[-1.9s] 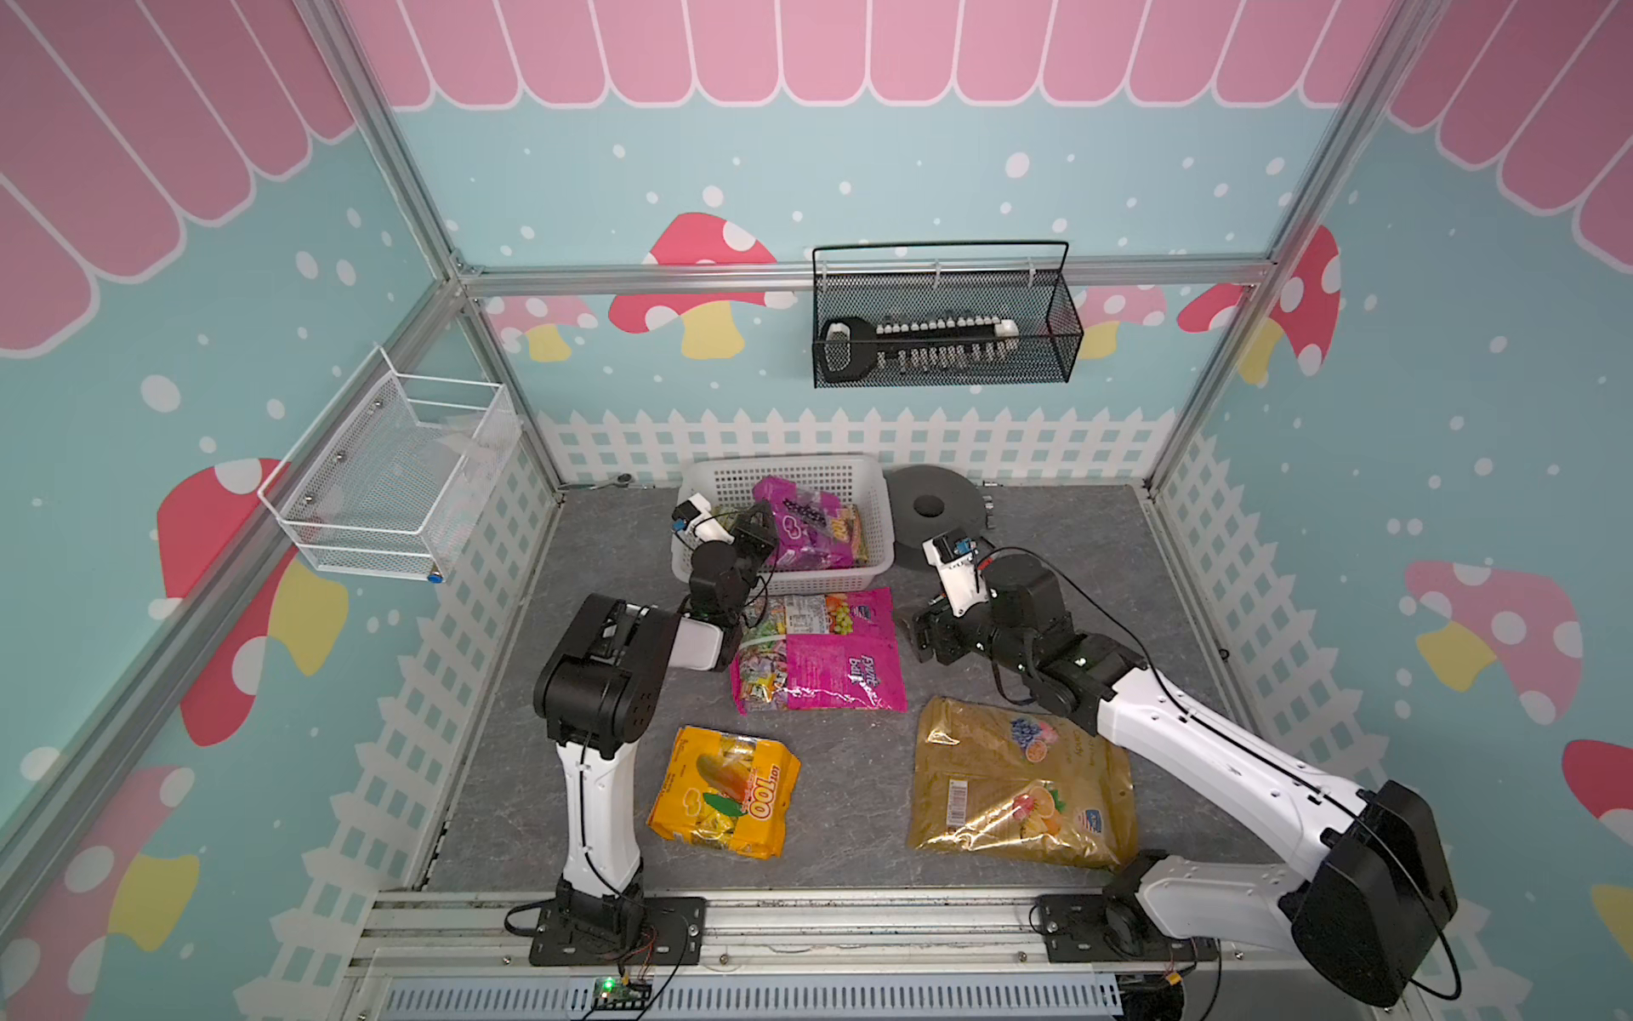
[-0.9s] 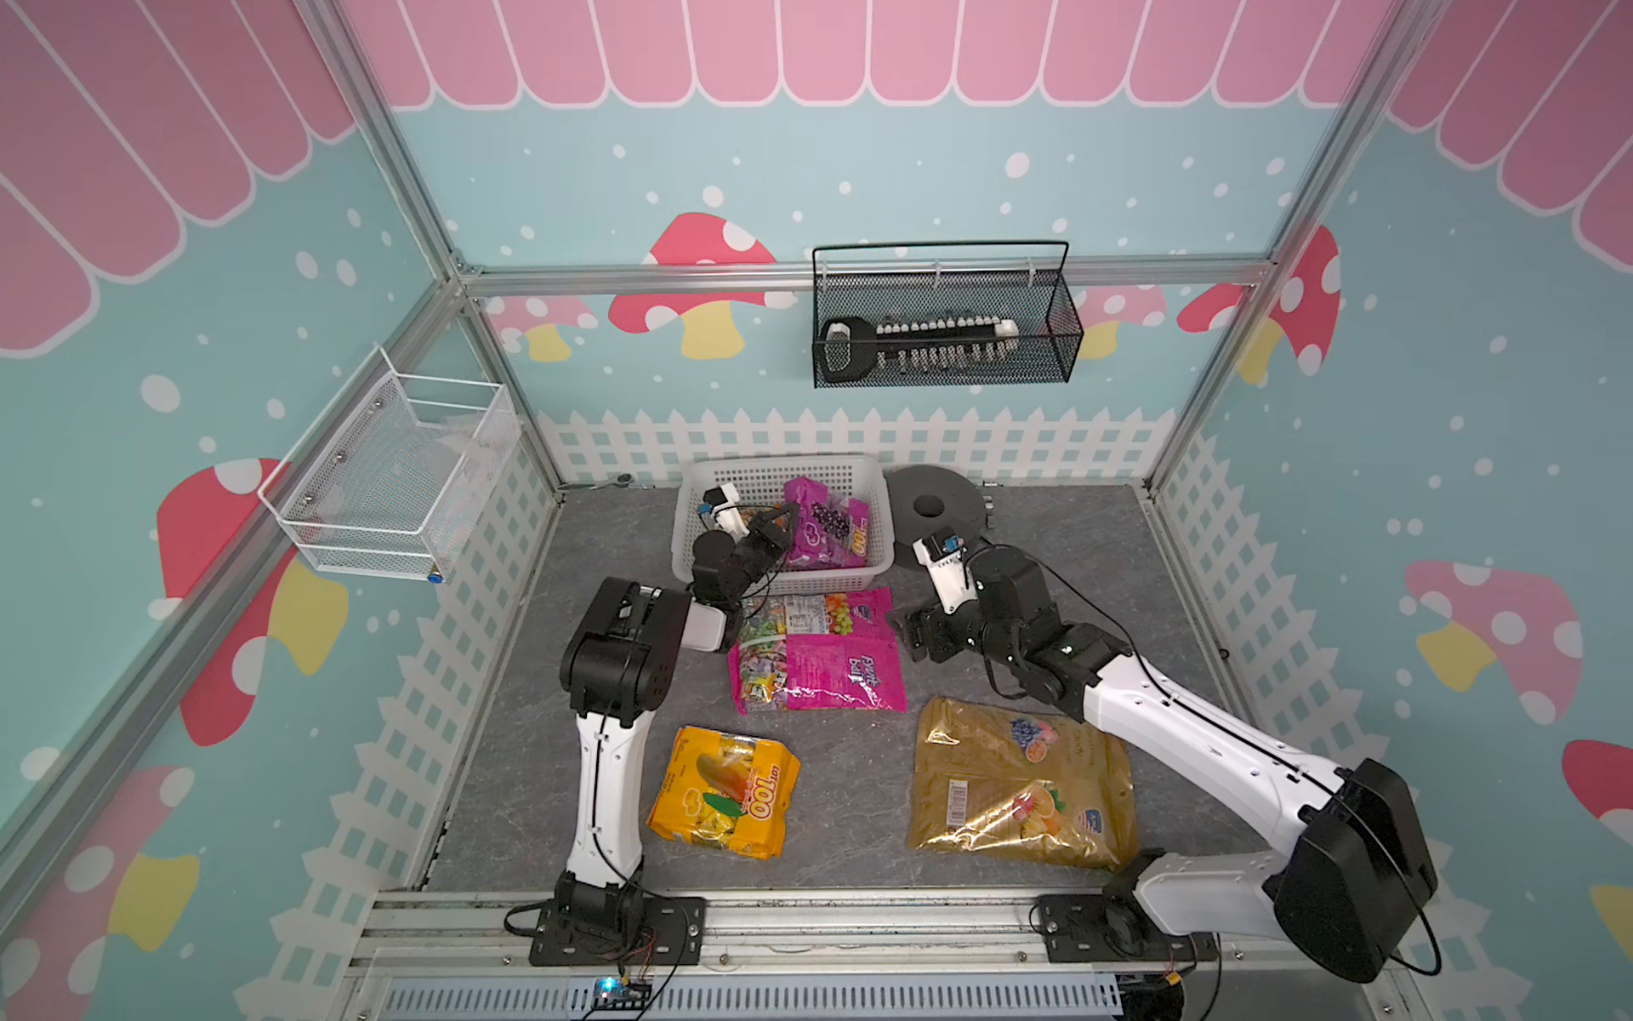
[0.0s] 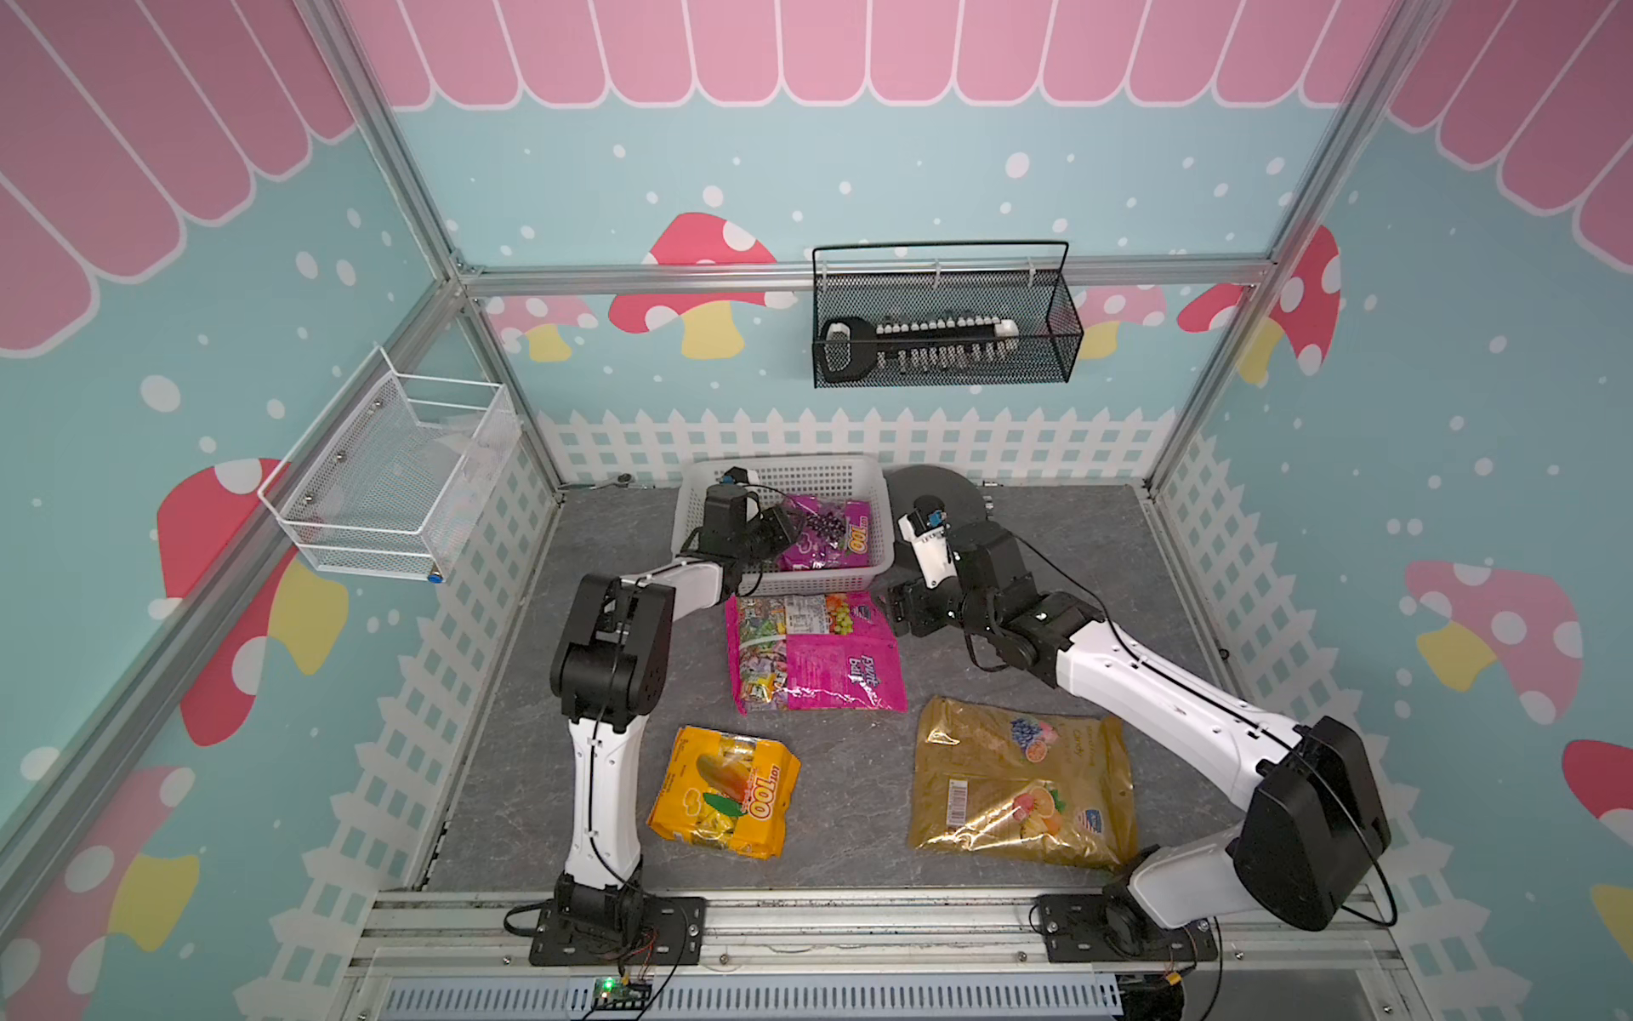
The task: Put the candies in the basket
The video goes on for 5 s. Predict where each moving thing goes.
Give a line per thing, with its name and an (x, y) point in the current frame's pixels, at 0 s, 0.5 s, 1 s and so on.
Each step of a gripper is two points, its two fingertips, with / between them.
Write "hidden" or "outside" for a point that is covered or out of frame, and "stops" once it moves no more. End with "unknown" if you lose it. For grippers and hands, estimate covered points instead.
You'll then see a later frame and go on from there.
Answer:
orange candy bag: (725, 791) (725, 791) (725, 791) (725, 791) (725, 791) (730, 796) (732, 799) (735, 797) (747, 786) (796, 766) (796, 766)
robot's left gripper: (791, 524)/(805, 516) (750, 499)/(773, 491) (697, 582)/(733, 566) (656, 737)/(698, 688) (656, 775)/(689, 726) (667, 778)/(693, 731) (678, 783)/(702, 733) (677, 783)/(702, 732) (675, 782)/(701, 733) (702, 763)/(739, 727) (695, 755)/(738, 721)
robot's right gripper: (873, 594)/(920, 574) (861, 598)/(906, 575) (814, 701)/(834, 648) (796, 812)/(769, 741) (781, 764)/(764, 696) (774, 704)/(780, 636) (769, 730)/(783, 690) (779, 776)/(786, 753) (781, 754)/(781, 753) (821, 684)/(832, 666) (834, 751)/(852, 738)

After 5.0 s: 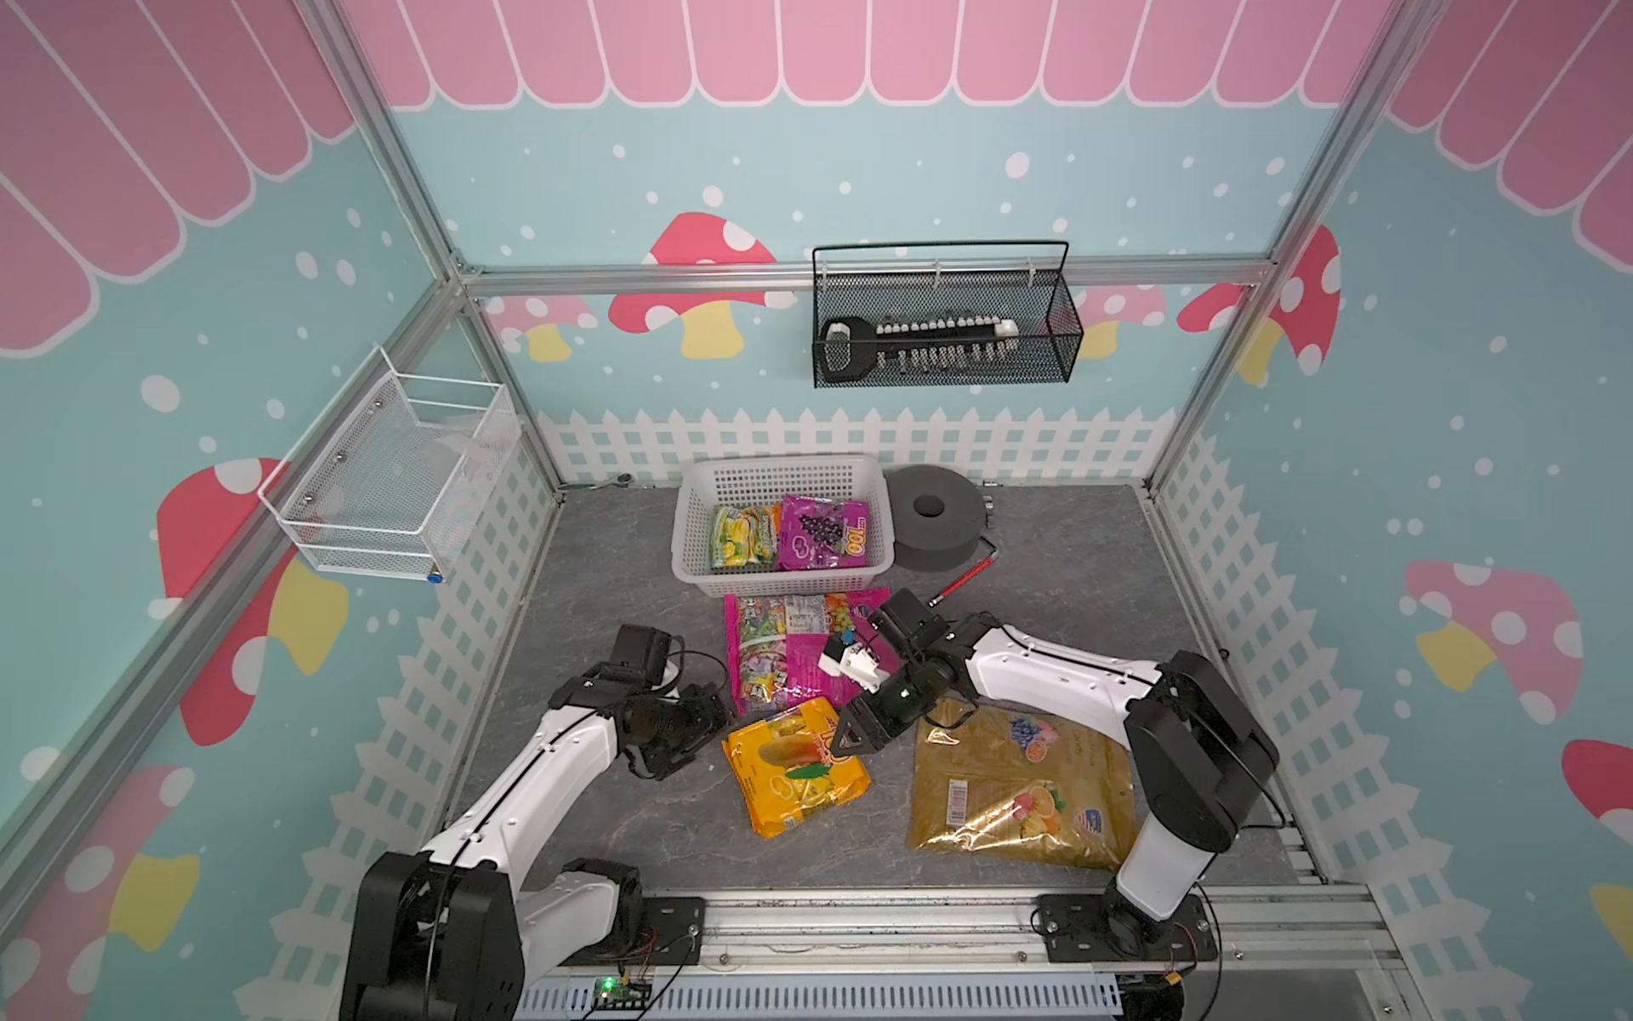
orange candy bag: (796, 766) (799, 768) (801, 765) (799, 739) (802, 733) (805, 728) (787, 671) (751, 582) (713, 532) (722, 529) (737, 534)
robot's left gripper: (695, 755)/(738, 721) (738, 763)/(763, 748) (750, 752)/(761, 745) (744, 718)/(747, 716) (752, 705)/(753, 705) (753, 709)/(754, 708) (742, 664)/(743, 663) (699, 557)/(701, 557) (675, 499)/(676, 498) (694, 500)/(696, 500) (714, 508)/(716, 508)
robot's right gripper: (834, 751)/(852, 738) (833, 749)/(842, 744) (837, 749)/(838, 748) (835, 719)/(835, 719) (827, 678)/(845, 668) (828, 697)/(839, 691) (821, 661)/(822, 661) (777, 553)/(778, 552) (741, 509)/(742, 508) (754, 509)/(754, 509) (776, 518)/(777, 518)

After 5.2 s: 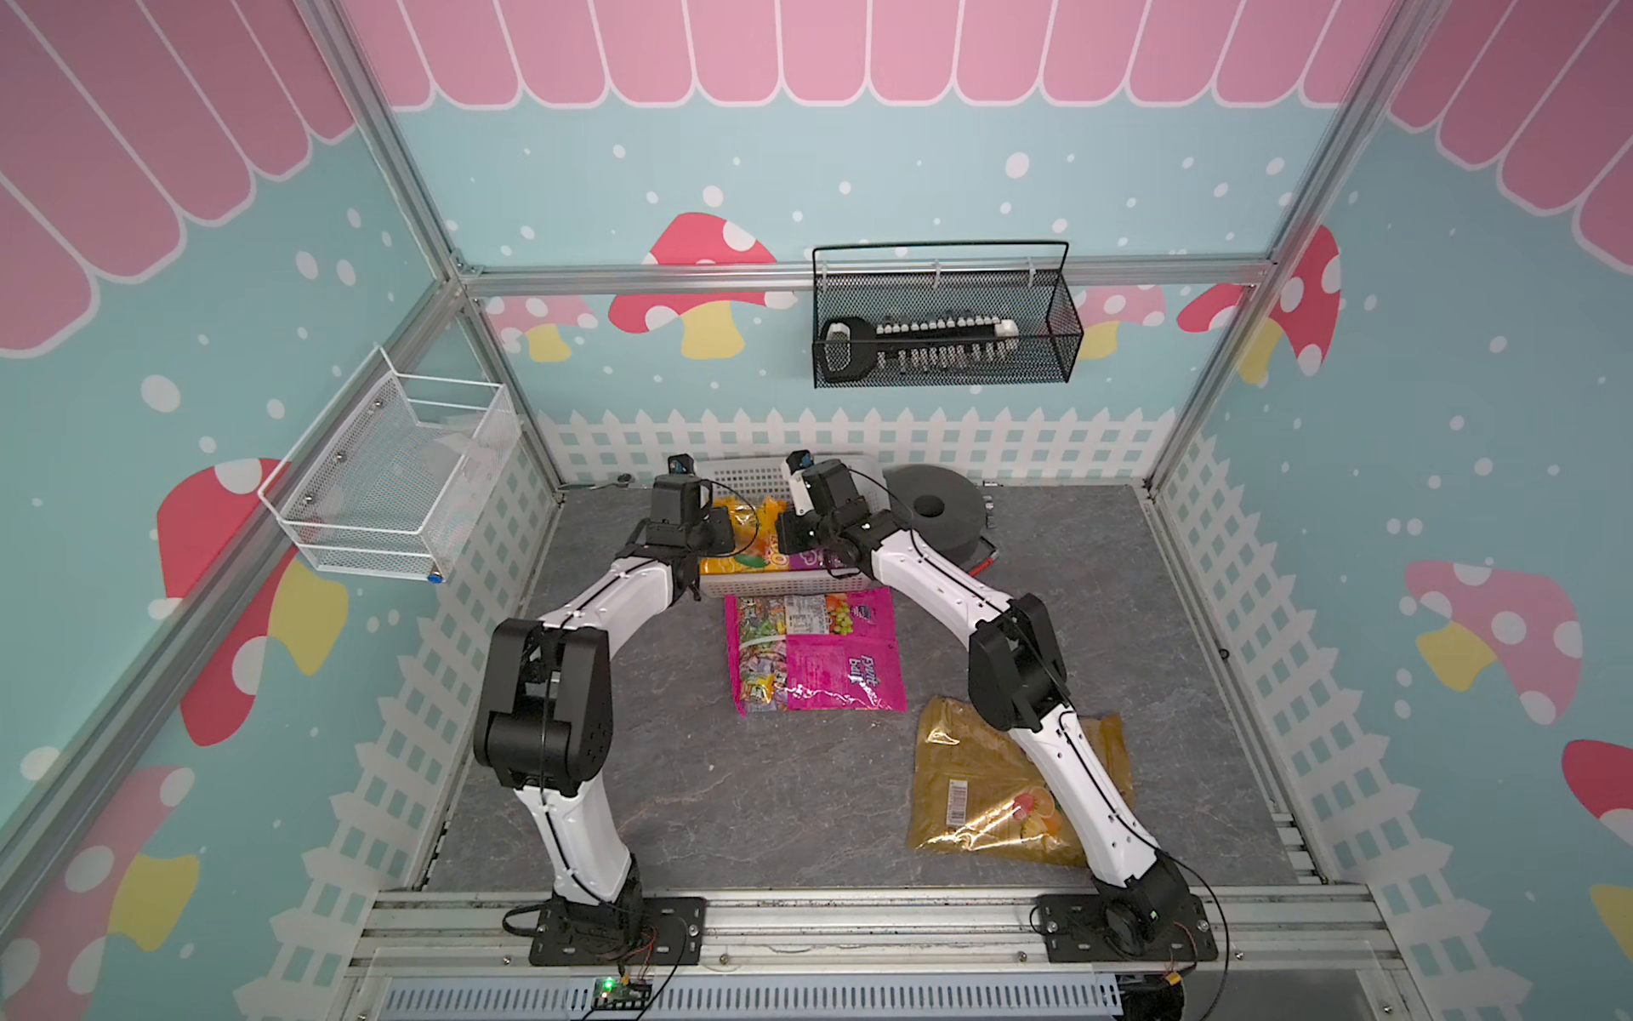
robot's left gripper: (714, 519)/(715, 519) (702, 504)/(721, 501) (729, 474)/(748, 473) (746, 457)/(766, 456) (752, 484)/(769, 483) (759, 502)/(767, 501) (739, 469)/(761, 463) (723, 539)/(748, 526) (722, 661)/(747, 646) (725, 684)/(743, 672) (723, 683)/(736, 675)
robot's right gripper: (778, 522)/(779, 521) (774, 522)/(787, 519) (795, 506)/(815, 501) (848, 566)/(869, 560) (850, 565)/(873, 559) (898, 606)/(958, 601) (914, 700)/(966, 692) (895, 658)/(930, 653) (897, 640)/(924, 639) (876, 615)/(899, 615) (865, 621)/(881, 622)

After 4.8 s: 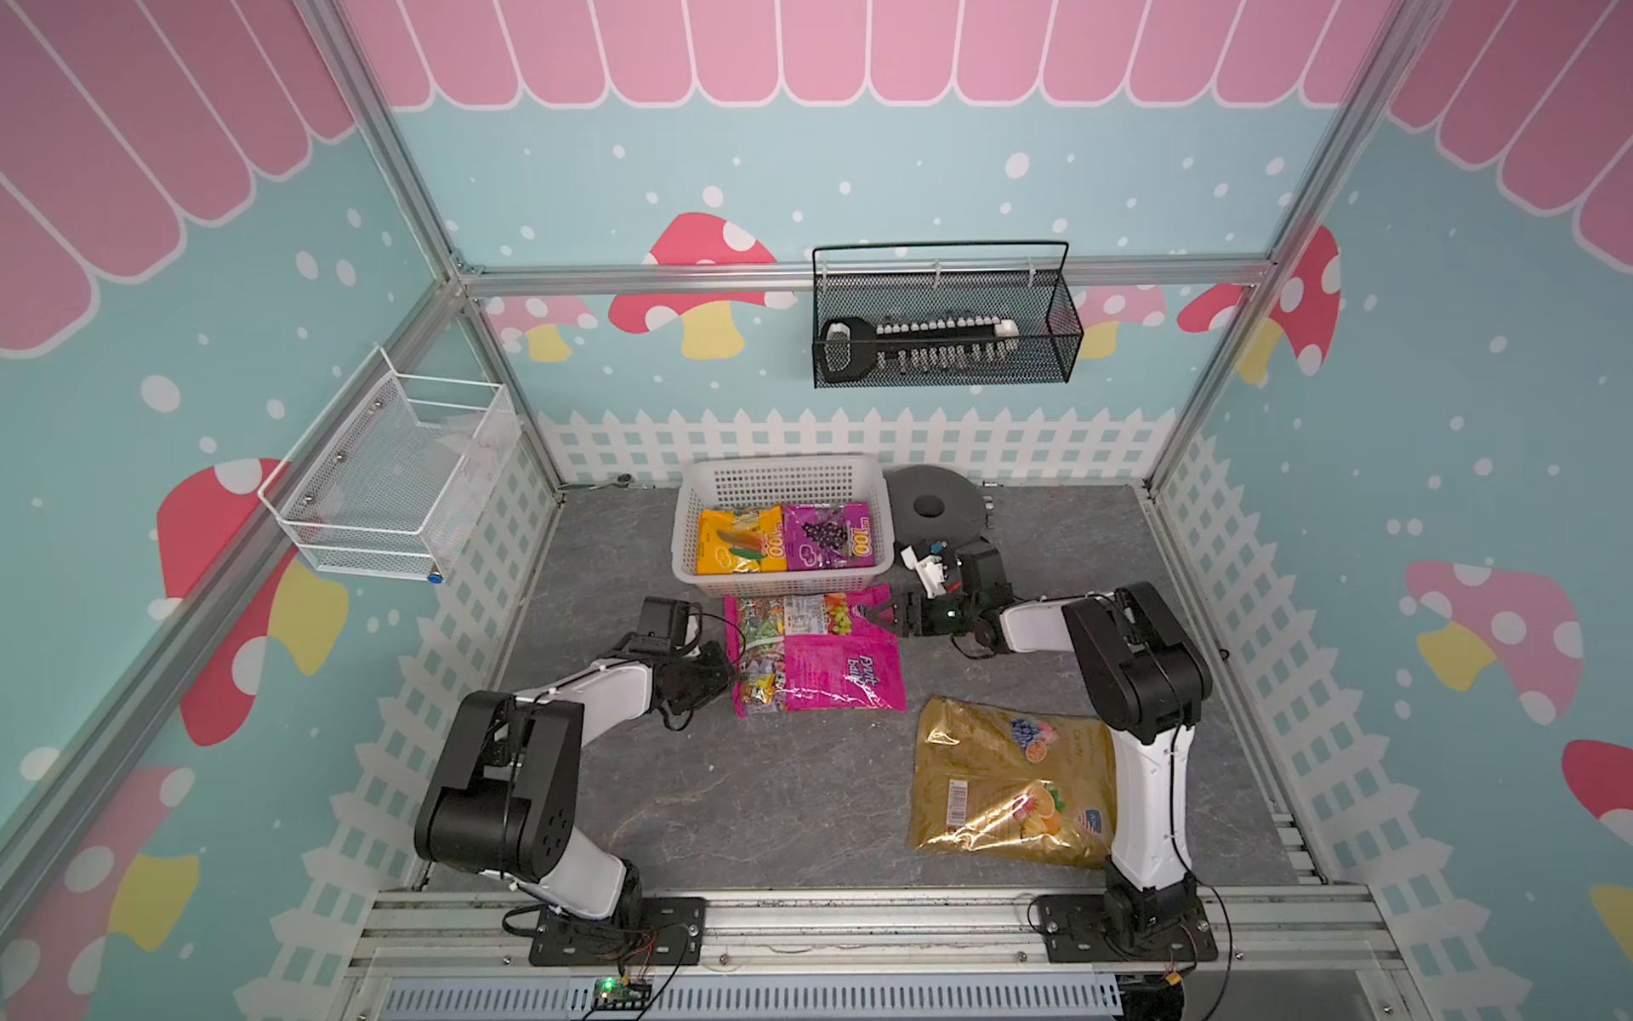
purple candy bag: (827, 536) (827, 536) (827, 536) (827, 536) (827, 536) (827, 536) (827, 536) (822, 539) (819, 590) (856, 639) (870, 659)
orange candy bag: (740, 539) (740, 539) (740, 539) (740, 539) (740, 539) (740, 539) (740, 539) (737, 546) (730, 595) (759, 631) (772, 646)
pink candy bag: (814, 651) (814, 653) (811, 659) (837, 628) (842, 592) (847, 590) (860, 579) (867, 569) (862, 562) (815, 558) (762, 564)
white plastic basket: (783, 521) (783, 521) (783, 521) (783, 521) (783, 521) (783, 521) (783, 521) (778, 526) (773, 574) (810, 616) (824, 633)
robot's left gripper: (723, 684)/(736, 675) (723, 683)/(734, 675) (716, 683)/(731, 673) (698, 614)/(720, 601) (744, 581)/(768, 574) (671, 578)/(713, 550) (670, 570)/(692, 554) (681, 569)/(690, 565) (668, 621)/(678, 617) (707, 651)/(716, 649) (660, 604)/(685, 592)
robot's right gripper: (869, 616)/(888, 616) (867, 639)/(877, 642) (868, 650)/(868, 651) (856, 597)/(857, 597) (840, 547)/(841, 547) (842, 549)/(842, 549) (861, 540)/(861, 540) (864, 539)/(865, 539) (860, 529)/(861, 528) (819, 517)/(820, 517) (748, 534)/(749, 534)

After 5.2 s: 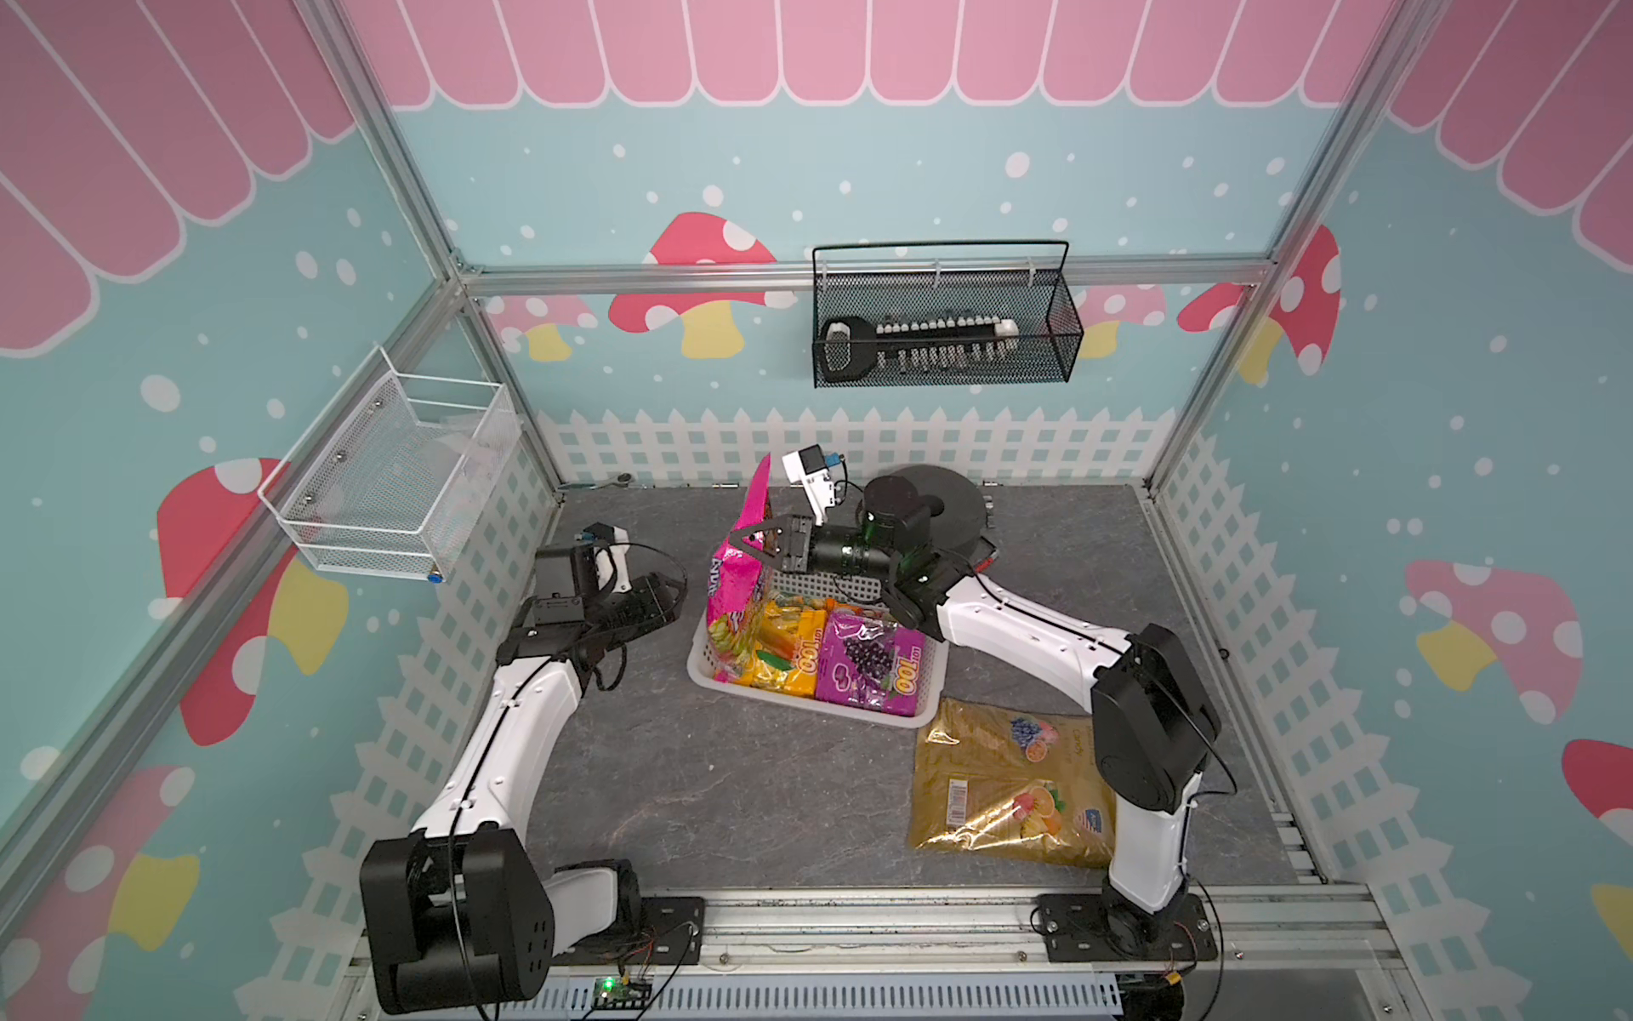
pink candy bag: (740, 569) (734, 575) (717, 572) (716, 578) (716, 582) (737, 590) (786, 623) (801, 638) stops
robot's left gripper: (659, 601)/(684, 589) (660, 594)/(685, 582) (657, 588)/(682, 575) (658, 588)/(682, 575) (669, 591)/(692, 579) (689, 594)/(711, 582) (723, 578)/(746, 569) (776, 567)/(802, 567) (801, 590)/(826, 596) (803, 589)/(827, 596) (796, 570)/(825, 577)
robot's right gripper: (732, 534)/(732, 534) (717, 530)/(718, 530) (702, 543)/(702, 543) (693, 520)/(693, 520) (710, 544)/(710, 544) (727, 536)/(728, 536) (812, 596)/(813, 596) (850, 646)/(857, 645) (876, 651)/(879, 650) (877, 641)/(878, 641) (877, 629)/(900, 628)

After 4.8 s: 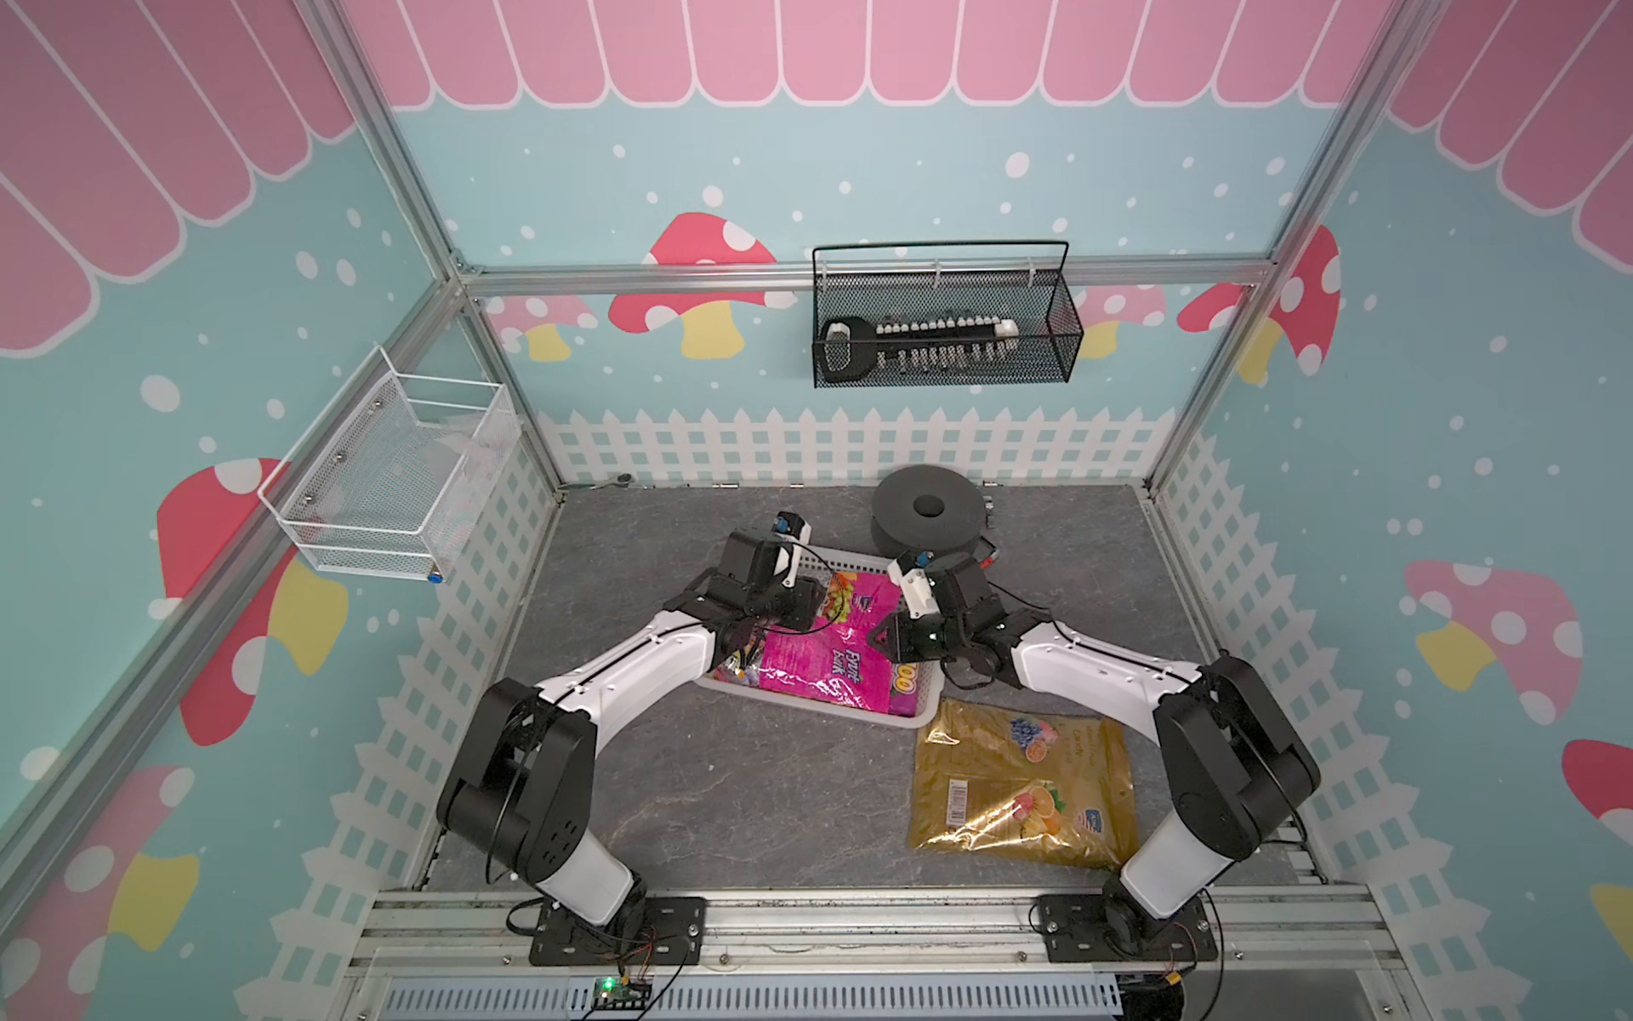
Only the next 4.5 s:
robot's left gripper: (799, 587)/(824, 592) (793, 541)/(829, 551) (764, 522)/(803, 530) (754, 520)/(795, 528) (751, 527)/(792, 536) (749, 531)/(790, 539) (745, 539)/(787, 546) stops
robot's right gripper: (868, 638)/(878, 638) (912, 636)/(947, 637) (933, 669)/(978, 675) (950, 656)/(994, 664) (1036, 719)/(1095, 760) (1050, 727)/(1108, 771) (1057, 688)/(1102, 716) (1037, 603)/(1084, 626) (968, 729)/(1031, 734) (995, 734)/(1063, 739)

